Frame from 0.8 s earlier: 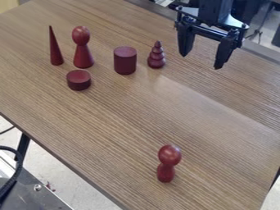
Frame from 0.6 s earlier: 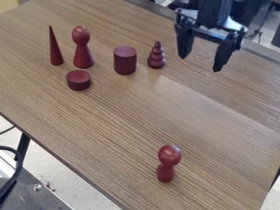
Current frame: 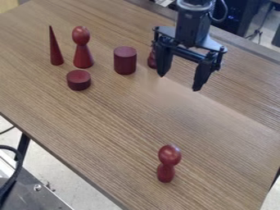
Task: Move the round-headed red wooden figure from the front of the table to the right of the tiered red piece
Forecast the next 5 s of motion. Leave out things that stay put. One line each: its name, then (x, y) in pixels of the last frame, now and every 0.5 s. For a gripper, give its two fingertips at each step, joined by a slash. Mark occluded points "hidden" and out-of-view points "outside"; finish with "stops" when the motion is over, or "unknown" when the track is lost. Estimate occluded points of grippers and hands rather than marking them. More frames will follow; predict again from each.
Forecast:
round-headed red wooden figure: (168, 163) (168, 163) (168, 163) (168, 163) (168, 163) (168, 163) (167, 162) (175, 127) (189, 80) (198, 55) (200, 47)
black robot gripper: (161, 77)/(195, 91) (157, 90)/(192, 106) (151, 115)/(187, 134) (145, 136)/(182, 158) (142, 146)/(180, 169) (144, 154)/(178, 175) (148, 160)/(175, 176) (159, 126)/(183, 139) (176, 79)/(197, 87) (186, 54)/(204, 59) (189, 46)/(206, 51)

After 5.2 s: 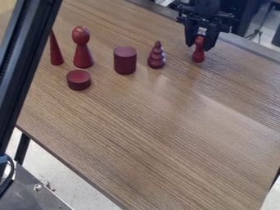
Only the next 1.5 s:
black robot gripper: (189, 46)/(206, 51) (184, 45)/(209, 52) (173, 47)/(203, 55) (162, 58)/(193, 72)

